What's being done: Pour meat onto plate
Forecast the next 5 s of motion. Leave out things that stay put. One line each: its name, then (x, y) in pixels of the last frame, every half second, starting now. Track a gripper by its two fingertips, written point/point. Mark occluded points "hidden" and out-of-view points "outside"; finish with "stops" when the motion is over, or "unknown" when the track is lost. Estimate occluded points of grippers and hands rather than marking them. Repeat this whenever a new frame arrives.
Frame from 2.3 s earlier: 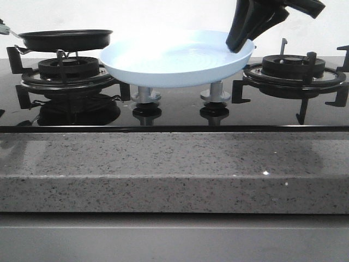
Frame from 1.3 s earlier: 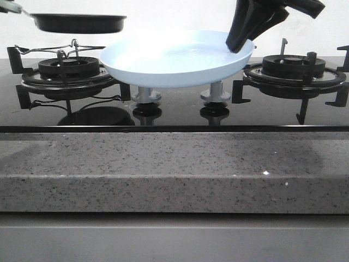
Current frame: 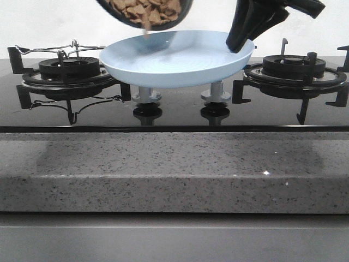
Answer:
black frying pan: (144, 7) (149, 7) (148, 3) hidden (64, 35) (66, 38) (68, 41) stops
brown meat pieces: (146, 10) (158, 51) (162, 61) stops
robot's left gripper: outside outside outside outside outside outside (6, 29)/outside outside outside outside outside

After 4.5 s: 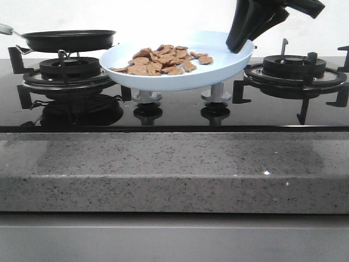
light blue plate: (177, 61) (177, 61) (179, 27) (181, 49) (183, 71) (184, 80) stops
brown meat pieces: (162, 61) (162, 61) (166, 25) (171, 48) (175, 70) (177, 79) stops
robot's right gripper: (236, 40)/(237, 41) (236, 40)/(237, 41) (234, 17)/(235, 18) (233, 58)/(235, 59) (232, 44)/(241, 48) (246, 23)/(246, 23) outside outside outside stops

